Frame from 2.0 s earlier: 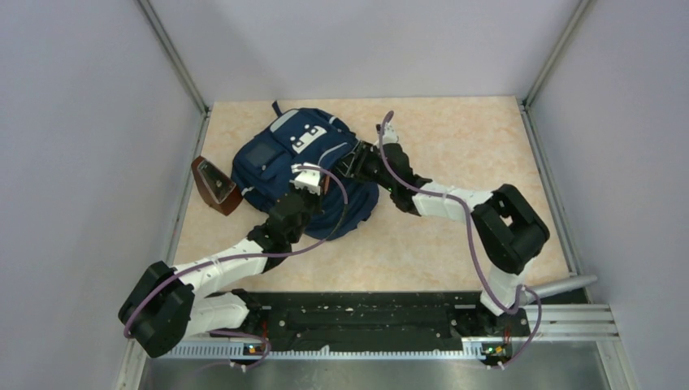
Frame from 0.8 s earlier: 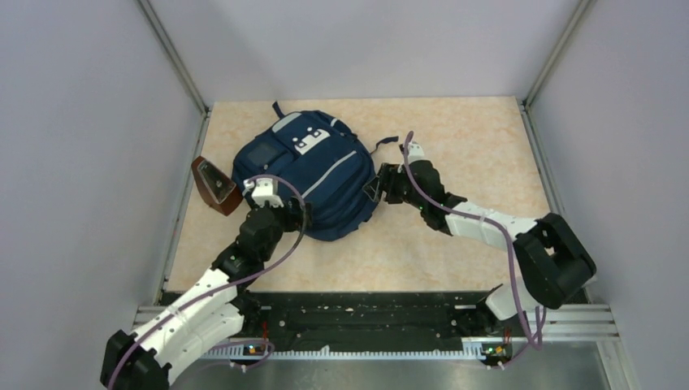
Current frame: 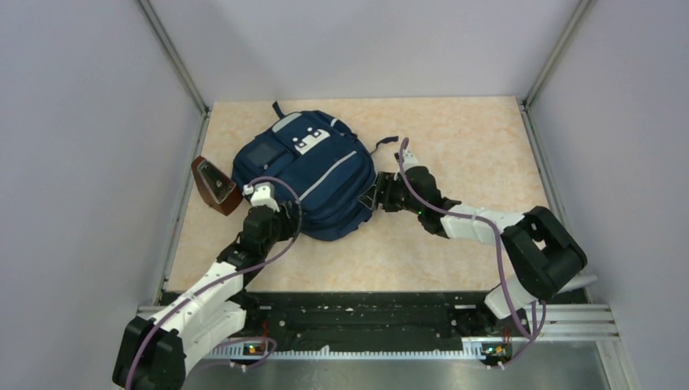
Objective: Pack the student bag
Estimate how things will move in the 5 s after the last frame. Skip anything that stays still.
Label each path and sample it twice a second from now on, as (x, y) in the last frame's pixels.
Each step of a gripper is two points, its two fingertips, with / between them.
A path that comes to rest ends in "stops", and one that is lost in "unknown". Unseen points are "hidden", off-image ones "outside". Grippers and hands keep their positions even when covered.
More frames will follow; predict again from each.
robot's left gripper: (285, 221)/(296, 218) (285, 216)/(294, 214) (292, 215)/(292, 215) (301, 216)/(301, 216) (310, 220)/(310, 220) (314, 226)/(314, 226) (327, 234)/(327, 234) (328, 234)/(328, 234) (326, 234)/(326, 234) (320, 231)/(333, 234) (298, 223)/(315, 221)
robot's right gripper: (359, 198)/(374, 198) (359, 200)/(374, 200) (359, 200)/(374, 200) (359, 200)/(373, 200) (360, 200)/(374, 200) (347, 208)/(362, 205) (329, 224)/(339, 221) (322, 225)/(329, 222) (318, 224)/(324, 223) stops

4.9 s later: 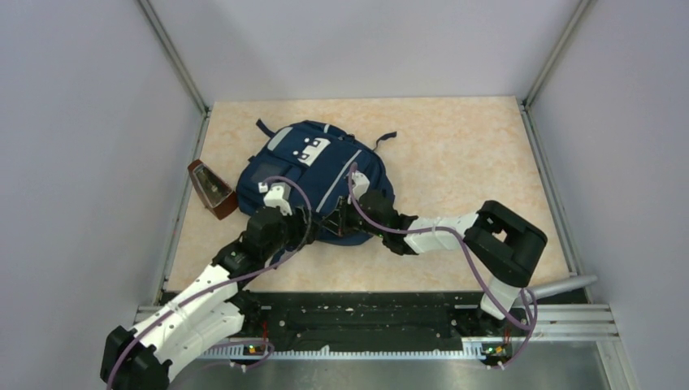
robot's left gripper: (301, 225)/(318, 225) (295, 208)/(309, 202) (297, 208)/(309, 201) (301, 209)/(311, 203) (308, 204)/(308, 204) (306, 204)/(306, 204) (305, 199)/(305, 199) (291, 194)/(313, 194) (328, 193)/(353, 210) (345, 193)/(350, 197) (342, 201)/(342, 201)
robot's right gripper: (321, 222)/(322, 222) (322, 223)/(323, 222) (322, 223)/(323, 223) (322, 223)/(323, 222) (325, 224)/(326, 223) (335, 220)/(335, 219) (352, 201)/(353, 200) (361, 192)/(362, 191) (363, 191)/(363, 191) (365, 191)/(366, 191) (375, 184)/(376, 184)

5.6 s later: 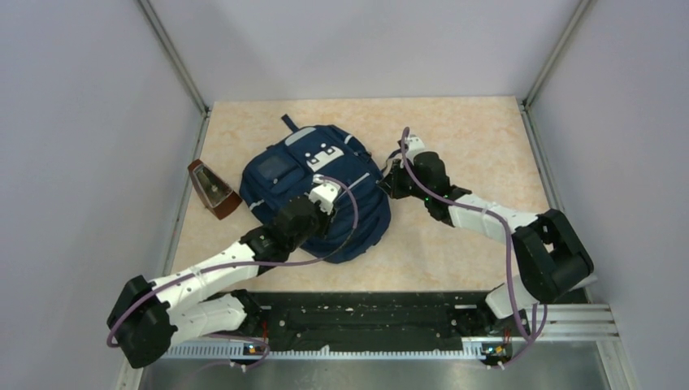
robot's left gripper: (324, 208)/(334, 215) (351, 185)/(368, 198) (365, 192)/(365, 192) (360, 197)/(360, 197) (351, 203)/(351, 203) (336, 197)/(352, 208) (319, 191)/(343, 200) (261, 169)/(291, 167) (239, 184)/(271, 179) (236, 185)/(269, 179) (231, 190)/(264, 180)
robot's right gripper: (380, 183)/(381, 183) (383, 185)/(384, 185) (385, 186)/(386, 186) (380, 181)/(381, 181) (366, 180)/(366, 179) (360, 174)/(371, 168) (397, 167)/(422, 162) (459, 157)/(491, 158) (473, 175)/(505, 176) stops

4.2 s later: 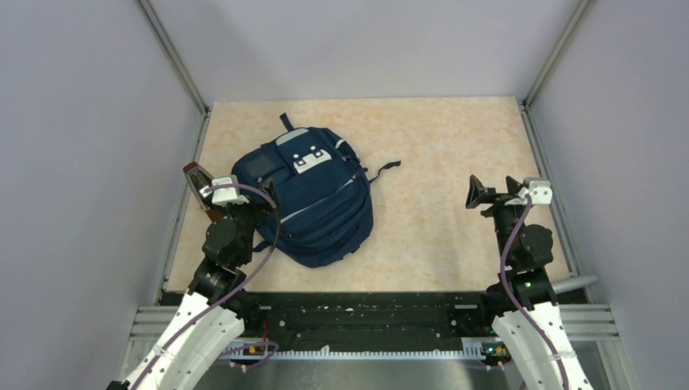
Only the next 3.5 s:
robot's left gripper: (237, 184)/(270, 179) (234, 189)/(266, 181) (230, 194)/(263, 185) (222, 198)/(255, 188) (222, 197)/(255, 187) (227, 196)/(261, 189) stops

